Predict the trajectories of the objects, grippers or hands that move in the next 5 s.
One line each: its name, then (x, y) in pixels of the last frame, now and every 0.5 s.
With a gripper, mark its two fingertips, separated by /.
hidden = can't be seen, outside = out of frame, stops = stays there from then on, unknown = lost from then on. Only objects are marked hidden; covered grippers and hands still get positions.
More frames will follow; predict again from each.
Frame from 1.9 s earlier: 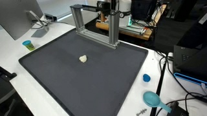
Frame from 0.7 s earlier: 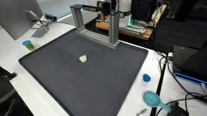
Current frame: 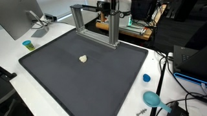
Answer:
gripper: outside outside outside outside outside outside outside outside outside/(105, 3) stops

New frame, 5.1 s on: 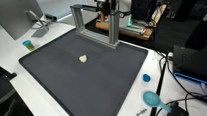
wooden roller with black grip block: (103, 16) (103, 16) (103, 16) (103, 16) (103, 16) (103, 16) (103, 16) (103, 16) (103, 16) (102, 16) (99, 15)
gripper: (96, 1)/(106, 4) (97, 3)/(107, 6) (98, 4)/(106, 6) (99, 4)/(105, 6) (99, 4)/(105, 5) (99, 4)/(105, 5) (99, 4)/(105, 5) (99, 4)/(106, 5) (100, 4)/(105, 4) (99, 4)/(105, 4) (97, 1)/(102, 2)

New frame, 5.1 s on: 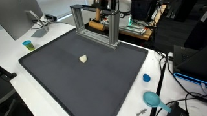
wooden roller with black grip block: (98, 15) (97, 14) (88, 15) (83, 16) (81, 21) (80, 29) (80, 36) (80, 44) (80, 47) stops
gripper: (96, 0)/(102, 1) outside/(101, 0) outside (79, 1)/(84, 2) (78, 3)/(84, 4) (77, 20)/(83, 22) (77, 29)/(83, 31) (77, 32)/(82, 34) (77, 36)/(82, 38) stops

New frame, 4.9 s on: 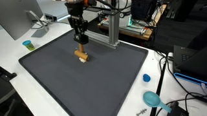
wooden roller with black grip block: (81, 47) (82, 47) (79, 48) (75, 49) (75, 49) (77, 48) (79, 47) (81, 47) (82, 47) (83, 47) (83, 46)
gripper: (78, 36)/(83, 38) (79, 36)/(83, 38) (78, 36)/(82, 38) (74, 39)/(79, 41) (66, 30)/(71, 32) (74, 32)/(79, 34) (75, 36)/(79, 37) (77, 37)/(82, 38) (77, 37)/(82, 38) (78, 37)/(83, 38) (78, 35)/(83, 37)

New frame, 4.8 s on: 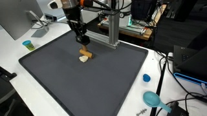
wooden roller with black grip block: (84, 47) (82, 44) (80, 43) (81, 46) (82, 47) (78, 49) (77, 48) (75, 48) (74, 47) (78, 49) (79, 49)
gripper: (79, 37)/(84, 39) (76, 27)/(81, 29) (74, 32)/(79, 34) (75, 36)/(80, 38) (76, 38)/(81, 39) (72, 39)/(77, 41) (69, 41)/(74, 43) (67, 44)/(72, 46) (67, 35)/(73, 37) (73, 39)/(78, 41) (73, 39)/(78, 41)

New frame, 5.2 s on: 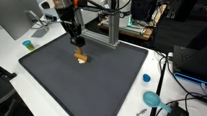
wooden roller with black grip block: (80, 49) (81, 48) (82, 47) (83, 43) (82, 28) (77, 17) (72, 20) (73, 25) (77, 40) (78, 45) (79, 49)
gripper: (74, 39)/(79, 40) (75, 38)/(80, 40) (76, 37)/(81, 39) (77, 36)/(82, 38) (76, 13)/(84, 13) (65, 6)/(72, 4) (62, 8)/(69, 7) (65, 15)/(73, 13) (73, 32)/(80, 30) (73, 37)/(79, 33) (75, 41)/(80, 37)

